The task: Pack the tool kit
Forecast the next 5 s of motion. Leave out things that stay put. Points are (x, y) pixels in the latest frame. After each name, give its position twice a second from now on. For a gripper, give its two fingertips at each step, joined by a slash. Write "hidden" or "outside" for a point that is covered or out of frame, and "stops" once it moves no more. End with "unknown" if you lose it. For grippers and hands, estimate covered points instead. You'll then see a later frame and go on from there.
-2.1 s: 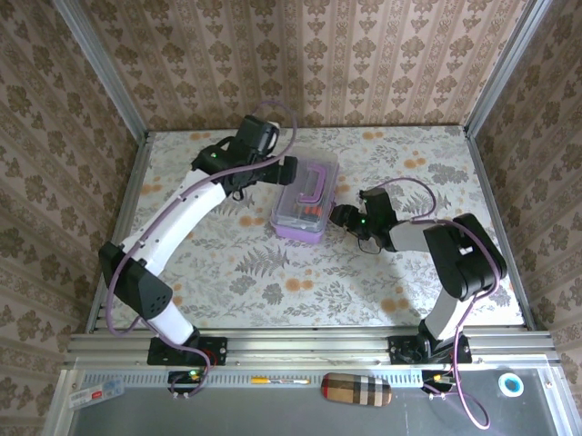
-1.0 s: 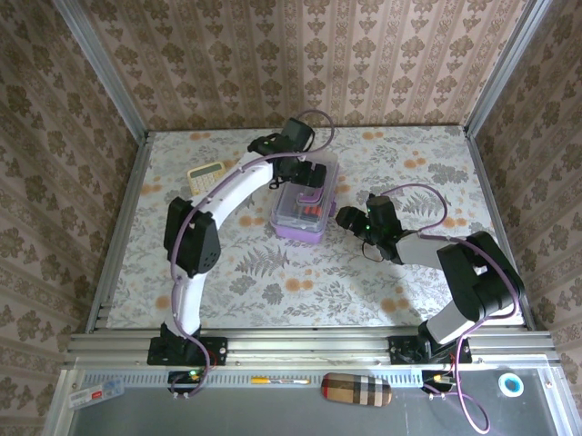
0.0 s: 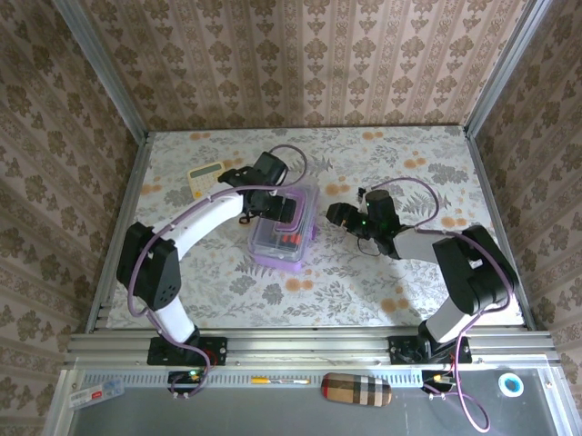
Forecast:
purple toolbox with clear lid: (285, 226) (285, 226) (279, 214) (278, 209) stops
robot's left gripper: (256, 206)/(286, 214) (260, 205)/(285, 210) (255, 197)/(276, 198) (254, 195)/(274, 196) (254, 192)/(273, 193) stops
robot's right gripper: (329, 211)/(343, 219) (327, 211)/(341, 217) (318, 224)/(330, 233) (308, 211)/(316, 222) (302, 208)/(310, 221) (301, 206)/(309, 220) (303, 203)/(309, 217) (308, 204)/(313, 216) (312, 202)/(316, 213) (303, 190)/(306, 199) (300, 190)/(304, 199)

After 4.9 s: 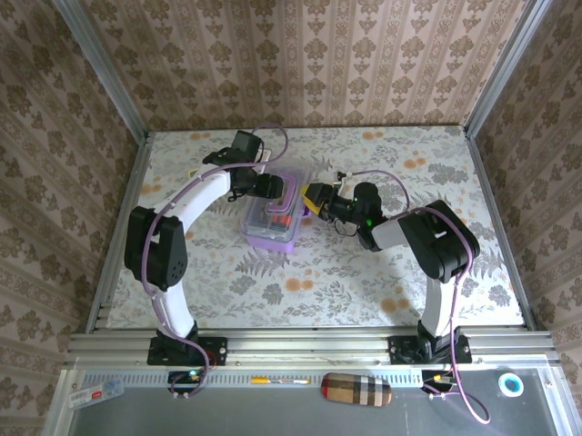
robot's right gripper: (301, 190)/(304, 199) (301, 185)/(303, 194) (307, 184)/(310, 193) (323, 191)/(328, 200) (307, 202)/(312, 212) (305, 195)/(308, 206) (310, 194)/(313, 205) (310, 195)/(312, 205) (309, 193)/(311, 202) (319, 194)/(321, 205) (316, 200)/(319, 209)

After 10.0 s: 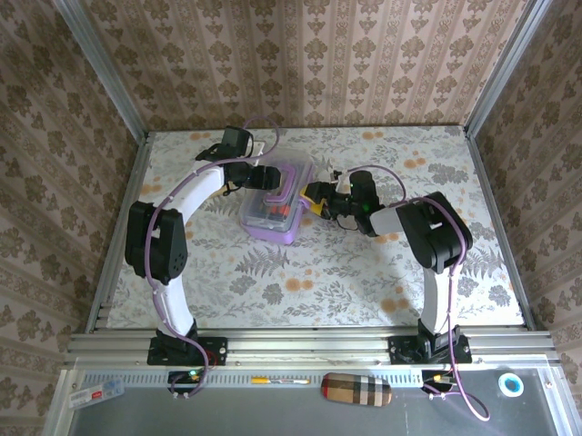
robot's right gripper: (301, 193)/(306, 203) (301, 191)/(307, 201) (302, 193)/(307, 201) (303, 195)/(308, 204) (303, 196)/(308, 205) (304, 198)/(310, 207) (305, 198)/(311, 208) (311, 198)/(318, 208) (316, 202)/(316, 202) (309, 205)/(310, 205) (307, 204)/(307, 205)

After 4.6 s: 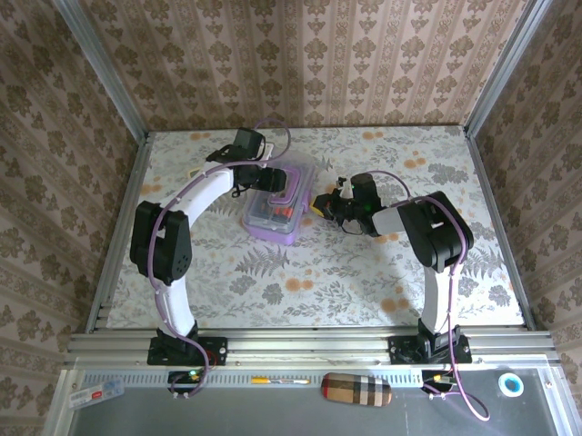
purple toolbox with clear lid: (279, 199) (280, 199) (281, 199) (287, 198) (305, 200) (315, 201) stops
robot's left gripper: (261, 186)/(281, 189) (261, 186)/(281, 189) (262, 185)/(282, 188) (265, 183)/(286, 184) (286, 187)/(306, 185) (291, 194)/(319, 190) (279, 181)/(310, 180) (216, 201)/(252, 204) (186, 221)/(223, 223) (159, 221)/(194, 217) (175, 206)/(208, 205)
robot's right gripper: (309, 205)/(310, 205) (307, 204)/(307, 205) (319, 206)/(325, 214) (351, 208)/(363, 217) (369, 211)/(384, 220) (373, 215)/(389, 224) (375, 211)/(393, 221) (355, 200)/(383, 203) (359, 202)/(388, 205) (363, 210)/(394, 207) (363, 219)/(396, 207)

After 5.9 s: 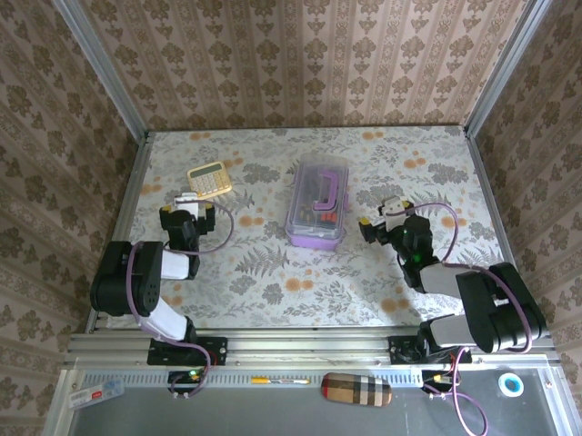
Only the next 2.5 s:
robot's right gripper: (365, 216)/(395, 203) (389, 197)/(420, 196) stops

